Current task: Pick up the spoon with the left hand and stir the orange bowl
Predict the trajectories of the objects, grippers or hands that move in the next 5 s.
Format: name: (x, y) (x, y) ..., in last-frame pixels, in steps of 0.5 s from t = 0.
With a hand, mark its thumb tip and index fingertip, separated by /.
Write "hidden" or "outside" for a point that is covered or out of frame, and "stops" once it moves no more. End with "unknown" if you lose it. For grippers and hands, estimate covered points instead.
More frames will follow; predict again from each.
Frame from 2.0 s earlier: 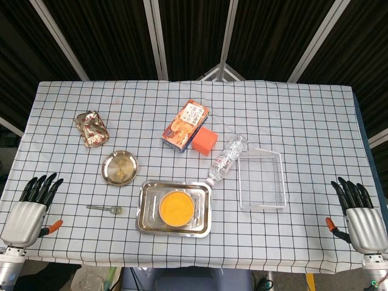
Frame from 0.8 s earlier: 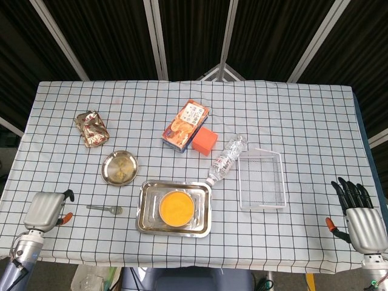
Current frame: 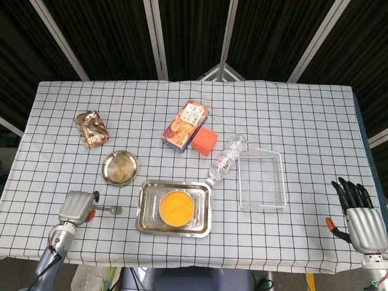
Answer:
translucent gray plastic spoon: (106, 209) (106, 209) (106, 209) (107, 209) (109, 209) (125, 196) (150, 198) (168, 204) (170, 199) stops
left robot hand: (94, 210)/(97, 202) (97, 211)/(100, 204) (97, 211)/(99, 206) (98, 210)/(100, 207) (100, 209)/(102, 206) (116, 195)/(118, 192) (142, 197)/(144, 193) (159, 202)/(161, 199) (159, 201)/(160, 196) (152, 200)/(153, 195) (157, 201)/(158, 196)

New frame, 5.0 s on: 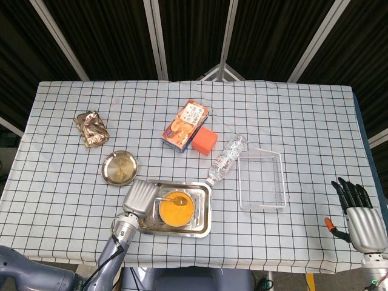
translucent gray plastic spoon: (170, 199) (170, 199) (170, 199) (170, 199) (170, 200) (169, 201) (168, 200) (165, 199) (162, 204) (160, 207) (165, 206)
robot's left hand: (152, 201) (158, 199) (157, 198) (157, 198) (157, 198) (157, 198) (155, 193) (153, 192) (153, 196) (152, 200) (159, 195)

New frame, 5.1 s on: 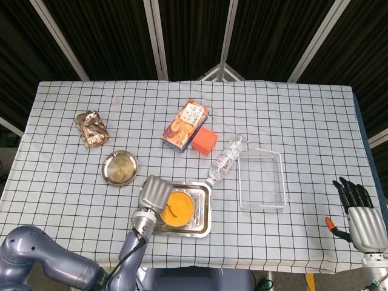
translucent gray plastic spoon: (167, 206) (169, 200) (167, 205) (165, 210) (170, 208) (170, 202) (168, 196) (167, 195) (167, 199) (167, 202) (171, 197)
left robot hand: (161, 200)/(163, 197) (161, 196)/(164, 193) (159, 201)/(161, 198) (157, 206)/(160, 203) (163, 203)/(165, 200) (162, 198)/(165, 195) (160, 193)/(162, 190) (159, 193)/(161, 189) (159, 197)/(162, 193) (159, 199)/(161, 195) (162, 194)/(165, 191)

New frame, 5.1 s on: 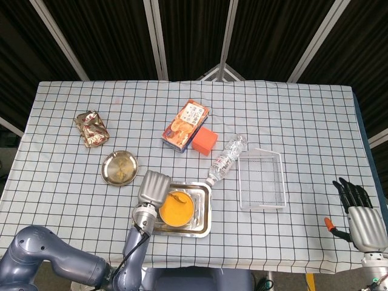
translucent gray plastic spoon: (172, 196) (168, 201) (165, 201) (165, 206) (165, 206) (167, 202) (168, 198) (168, 196) (163, 200) (161, 205) (160, 206)
left robot hand: (163, 193)/(166, 190) (159, 198)/(162, 195) (156, 198)/(159, 195) (156, 203)/(159, 199) (157, 202)/(159, 199) (159, 198)/(162, 194) (160, 195)/(163, 191) (160, 193)/(162, 189) (155, 197)/(157, 193) (153, 202)/(155, 198) (151, 203)/(153, 200)

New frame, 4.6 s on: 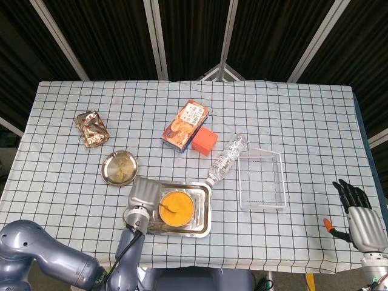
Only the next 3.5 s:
translucent gray plastic spoon: (161, 206) (160, 206) (159, 207) (162, 197) (145, 178) (119, 165) (113, 170) (113, 172)
left robot hand: (153, 202)/(155, 199) (151, 204)/(153, 200) (150, 204)/(152, 201) (151, 196)/(153, 192) (133, 177)/(134, 173) (107, 166)/(108, 162) (102, 173)/(103, 169) (101, 178)/(99, 157)

